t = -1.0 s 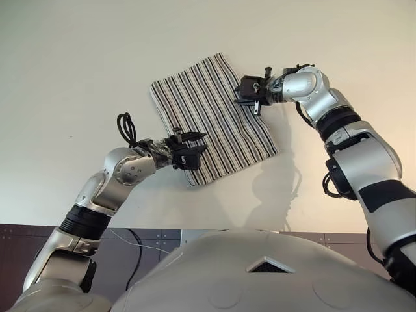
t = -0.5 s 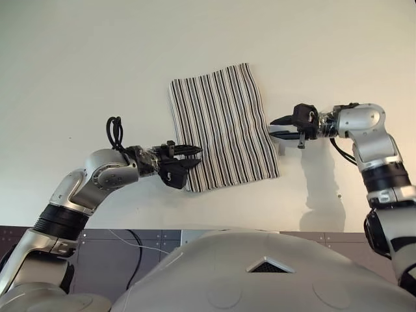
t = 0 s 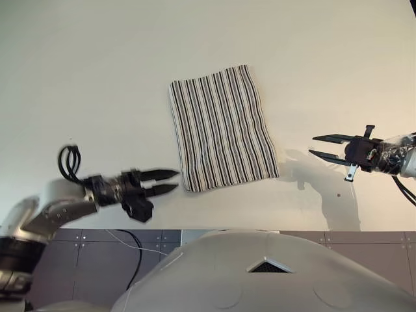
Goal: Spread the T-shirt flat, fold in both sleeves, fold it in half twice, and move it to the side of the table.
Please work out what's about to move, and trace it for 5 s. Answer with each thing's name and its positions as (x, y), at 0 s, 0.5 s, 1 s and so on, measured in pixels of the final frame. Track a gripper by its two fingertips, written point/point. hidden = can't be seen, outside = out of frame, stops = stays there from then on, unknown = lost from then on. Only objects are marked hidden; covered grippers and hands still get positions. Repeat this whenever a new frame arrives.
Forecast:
striped T-shirt: (222, 130) (222, 130) (221, 131) (220, 131) (219, 131) (219, 131) (233, 145) (242, 149) (241, 133) (237, 123) (237, 123)
left gripper: (180, 172)/(179, 185) (187, 177)/(184, 188) (194, 181)/(189, 190) (192, 182)/(187, 191) (192, 180)/(186, 188) (191, 178)/(187, 186) (199, 183)/(193, 192) (200, 164)/(197, 174) (196, 118)/(200, 125) (180, 94)/(187, 103) (202, 133)/(203, 144)
right gripper: (312, 138)/(308, 150) (301, 152)/(299, 163) (289, 166)/(289, 177) (280, 157)/(282, 170) (258, 157)/(263, 168) (251, 166)/(257, 171) (265, 179)/(270, 181) (277, 158)/(282, 165) (266, 112)/(264, 115) (266, 78)/(262, 88) (247, 112)/(246, 122)

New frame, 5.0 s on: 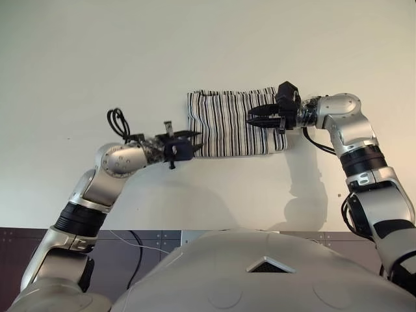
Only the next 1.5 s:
striped T-shirt: (237, 123) (229, 136) (338, 87) (412, 112)
left gripper: (202, 133)/(203, 144) (198, 154)/(198, 164) (181, 56)/(189, 71) (188, 60)/(196, 74)
right gripper: (247, 112)/(246, 122) (238, 118)/(237, 126) (353, 95)/(354, 105) outside

